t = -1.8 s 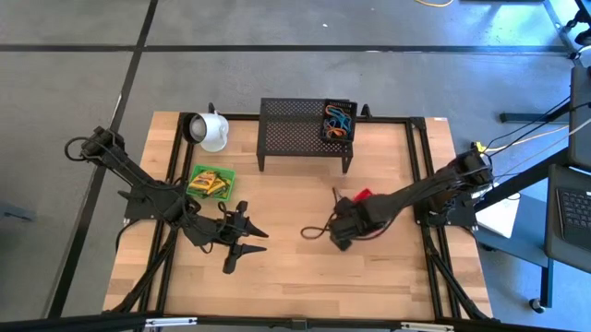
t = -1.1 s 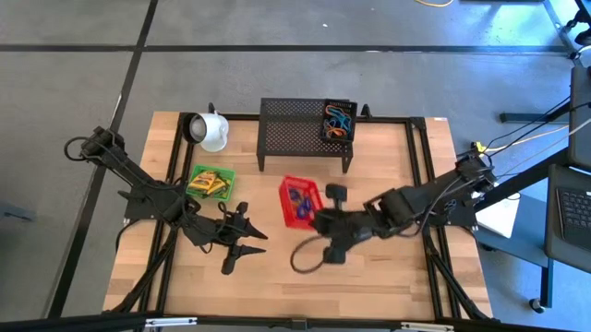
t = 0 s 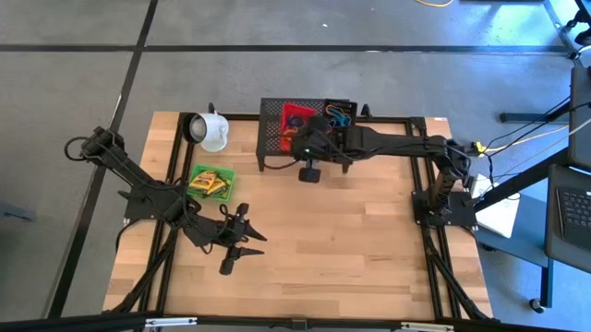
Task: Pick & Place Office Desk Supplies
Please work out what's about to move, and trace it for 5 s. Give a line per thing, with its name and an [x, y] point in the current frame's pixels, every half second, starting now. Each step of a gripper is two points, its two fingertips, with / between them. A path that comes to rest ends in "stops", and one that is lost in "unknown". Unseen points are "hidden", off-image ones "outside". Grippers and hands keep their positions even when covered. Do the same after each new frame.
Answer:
green basket with yellow packets: [211, 183] [211, 183] [211, 183] [211, 183] [211, 183] [211, 183] [211, 183] [211, 183] [211, 183] [215, 186] [222, 191]
robot's left gripper: [267, 241]/[264, 252] [267, 241]/[264, 252] [267, 241]/[264, 252] [267, 241]/[264, 252] [267, 241]/[264, 252] [267, 241]/[264, 252] [264, 240]/[261, 251] [237, 200]/[242, 208] [231, 184]/[238, 189] [230, 189]/[236, 194] [235, 204]/[235, 204]
robot's right gripper: [299, 148]/[299, 147] [303, 143]/[303, 142] [304, 145]/[305, 143] [305, 143]/[305, 141] [307, 138]/[307, 135] [306, 138]/[307, 135] [302, 138]/[306, 130] [298, 187]/[301, 178] [300, 205]/[302, 196] stops

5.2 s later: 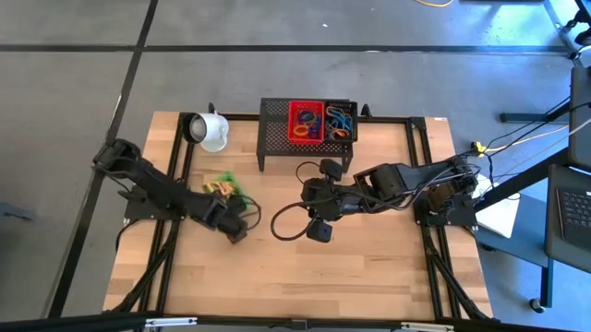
green basket with yellow packets: [224, 193] [235, 197] [246, 191] [261, 147] [268, 127] stops
robot's left gripper: [236, 216]/[236, 216] [240, 240]/[240, 240] [243, 217]/[243, 217] [254, 167]/[254, 167] [262, 148]/[262, 148] [266, 149]/[266, 149] [265, 142]/[264, 145] [268, 138]/[268, 143] [261, 136]/[262, 142] [244, 144]/[246, 149] [227, 157]/[229, 162]
robot's right gripper: [300, 205]/[302, 196] [300, 205]/[302, 196] [300, 205]/[302, 196] [300, 205]/[302, 196] [302, 206]/[304, 196] [302, 206]/[304, 196] [302, 206]/[304, 196] [302, 206]/[304, 196] [303, 207]/[305, 197] [302, 217]/[303, 208] [306, 215]/[307, 206]

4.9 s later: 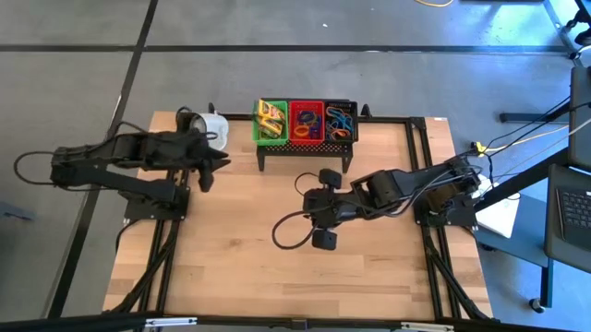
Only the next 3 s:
robot's left gripper: [229, 155]/[231, 160] [225, 165]/[225, 170] [237, 176]/[237, 180] [241, 183]/[241, 186] stops
robot's right gripper: [304, 216]/[306, 207] [313, 216]/[315, 207] [333, 211]/[334, 203] [350, 206]/[349, 199] [361, 205]/[359, 198] [369, 200]/[367, 193] [367, 189]/[366, 182]

